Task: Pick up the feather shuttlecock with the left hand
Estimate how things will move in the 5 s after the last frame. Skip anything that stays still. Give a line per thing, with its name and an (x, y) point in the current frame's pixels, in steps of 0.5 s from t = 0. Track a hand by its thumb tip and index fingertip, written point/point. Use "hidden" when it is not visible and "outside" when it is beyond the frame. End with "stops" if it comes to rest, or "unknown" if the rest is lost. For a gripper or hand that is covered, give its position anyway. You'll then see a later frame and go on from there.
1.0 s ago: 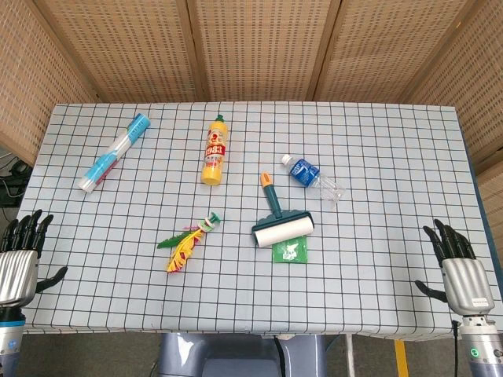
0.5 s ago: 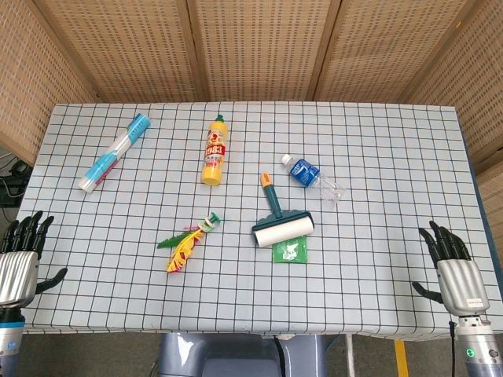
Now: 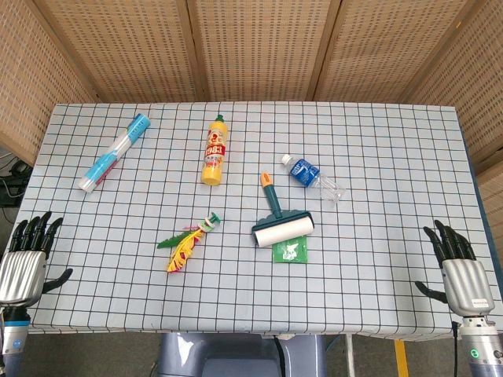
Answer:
colorful feather shuttlecock: (189, 241) (189, 241) (189, 241) (189, 241) (189, 241) (189, 241) (193, 244) (193, 241) (188, 238) (175, 237) (162, 237)
left robot hand: (72, 269)/(61, 219) (91, 262)/(94, 224) (124, 254)/(138, 231) (146, 257)/(163, 238) (160, 258)/(174, 247) (177, 256)/(189, 247) (190, 255)/(198, 249) (194, 254)/(201, 248) (185, 248)/(193, 241) (166, 242)/(173, 231) (152, 239)/(158, 230)
right robot hand: (416, 283)/(424, 228) (417, 282)/(426, 227) (418, 281)/(429, 226) (421, 279)/(434, 224) stops

